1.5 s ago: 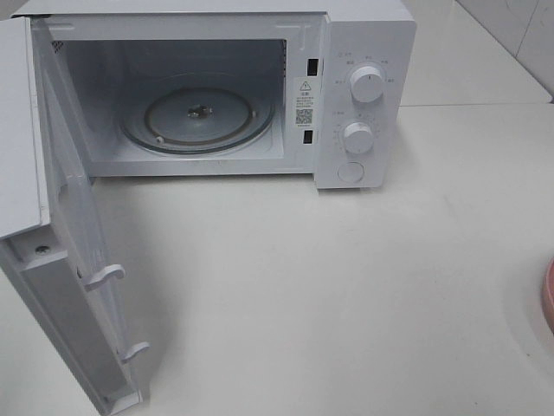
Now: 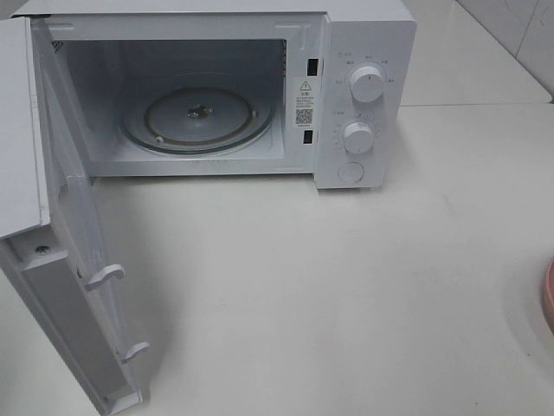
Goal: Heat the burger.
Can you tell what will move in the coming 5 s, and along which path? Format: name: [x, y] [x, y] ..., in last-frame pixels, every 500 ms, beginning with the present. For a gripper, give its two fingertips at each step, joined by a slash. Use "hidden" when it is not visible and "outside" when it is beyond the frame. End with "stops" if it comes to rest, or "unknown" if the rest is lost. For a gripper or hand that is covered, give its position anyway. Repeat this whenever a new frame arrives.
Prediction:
white microwave door: [59, 205] [59, 205] [59, 205] [59, 205] [71, 199] [103, 186] [152, 157] [175, 129] [177, 115] [177, 112] [177, 108]
black robot gripper: outside outside outside outside outside [76, 184]/[65, 244] [136, 170]/[137, 223] [195, 143]/[207, 188] [231, 111]/[254, 145] [257, 89]/[285, 119] [279, 90]/[307, 118]

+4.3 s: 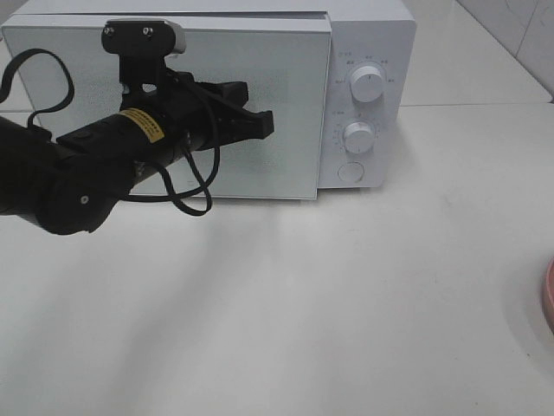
black robot gripper: [246, 92]/[272, 123] [272, 88]/[301, 116] [286, 93]/[314, 120] [298, 109]/[325, 132] [325, 164]/[335, 195] [272, 199]/[266, 253] [135, 189]/[134, 252] [40, 177]/[46, 244] outside outside outside

